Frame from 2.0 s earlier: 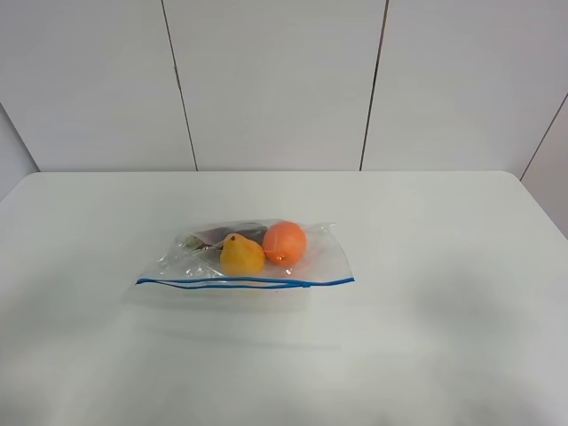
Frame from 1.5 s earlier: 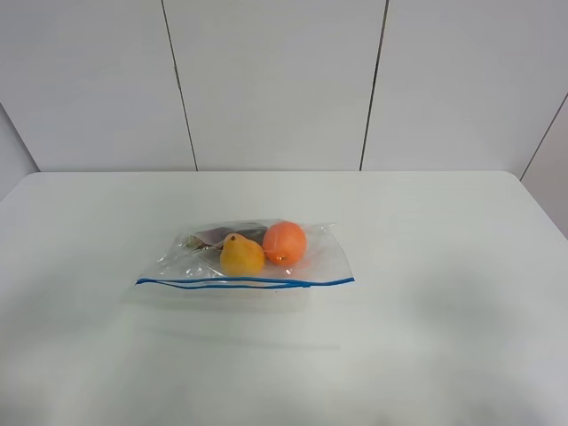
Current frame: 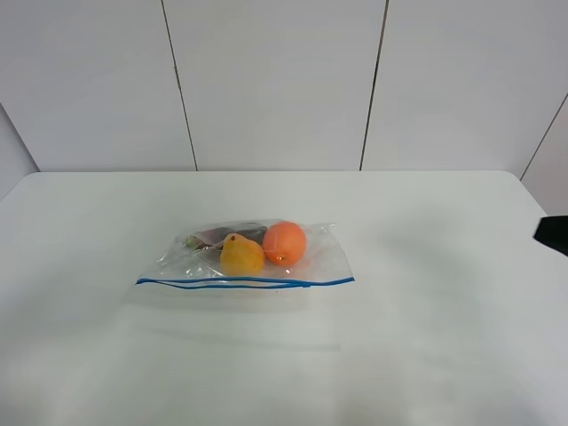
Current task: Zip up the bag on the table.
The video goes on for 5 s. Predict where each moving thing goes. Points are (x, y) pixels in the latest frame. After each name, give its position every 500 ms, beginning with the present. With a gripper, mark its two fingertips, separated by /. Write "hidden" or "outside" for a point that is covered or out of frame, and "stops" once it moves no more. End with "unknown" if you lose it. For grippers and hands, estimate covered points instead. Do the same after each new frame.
right gripper: (534, 233)/(566, 266) (411, 245)/(448, 275) (369, 259)/(395, 292) (339, 258)/(358, 291) (311, 260)/(328, 287) (309, 263)/(325, 291) (312, 265)/(327, 291) (320, 278)/(323, 283) stops

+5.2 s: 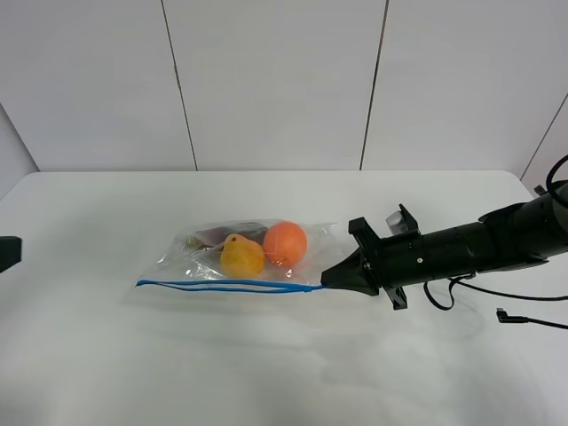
left gripper: (0, 200)/(21, 247) (68, 227)/(121, 284) (109, 238)/(155, 310) (167, 254)/(204, 333) (249, 272)/(276, 345) (302, 274)/(324, 337) (319, 269)/(338, 327) (318, 272)/(337, 326) (317, 277)/(332, 315) (311, 285)/(320, 305) (306, 292)/(309, 297)

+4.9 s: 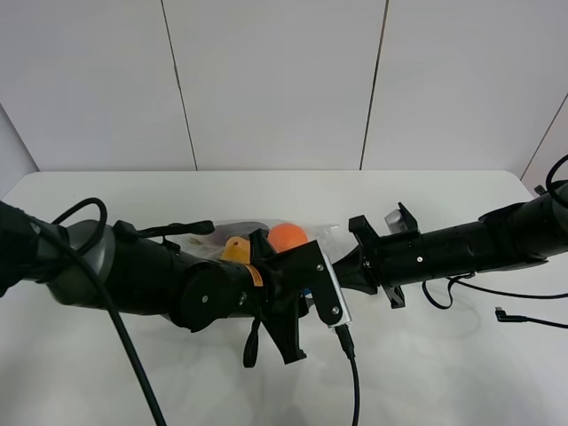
clear zip bag with blue zipper: (250, 261) (250, 260) (250, 259) (259, 255) (276, 248) (285, 245) (291, 244) (292, 245) stops
yellow pear: (241, 259) (241, 258) (242, 257) (242, 257) hidden hidden (281, 247) stops
orange: (287, 245) (286, 245) (286, 244) (294, 242) (309, 237) (317, 234) (323, 233) (325, 235) stops
dark purple eggplant: (230, 236) (230, 236) (230, 236) (237, 235) (252, 232) (261, 227) (267, 225) stops
left gripper: (306, 292)/(310, 298) (305, 290)/(308, 295) (304, 288)/(307, 292) (299, 279)/(301, 283) (271, 266)/(274, 271) (227, 264)/(229, 268) (197, 262)/(199, 267) (190, 260)/(192, 265) (189, 259)/(192, 264) (183, 247)/(187, 254) (167, 229)/(170, 238)
right gripper: (321, 278)/(323, 281) (321, 276)/(323, 280) (321, 276)/(323, 280) (332, 270)/(334, 274) (349, 264)/(350, 269) (353, 265)/(354, 270) (356, 267)/(357, 271) (357, 268)/(359, 273) (358, 271)/(360, 275) (359, 273)/(361, 278) (360, 277)/(362, 281)

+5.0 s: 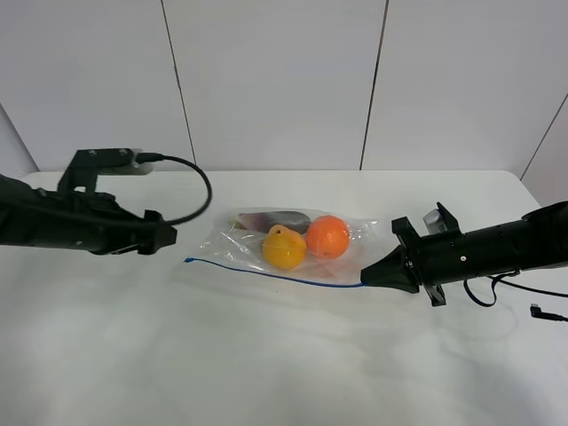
left gripper: (173, 230)/(176, 239) (98, 220)/(101, 229) (95, 233)/(97, 242) (70, 193)/(72, 203) (46, 152)/(47, 164) (18, 126)/(19, 141) outside outside outside outside outside

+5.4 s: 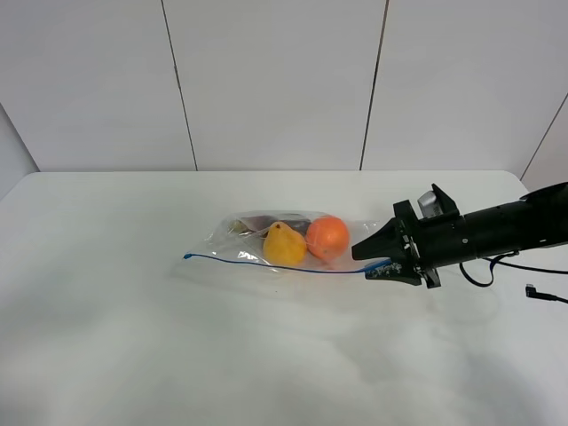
right gripper: (352, 254)/(366, 273) (354, 252)/(374, 278) (421, 241)/(460, 250) (467, 220)/(515, 224) (497, 206)/(547, 210) (518, 188)/(566, 193) outside outside outside outside outside

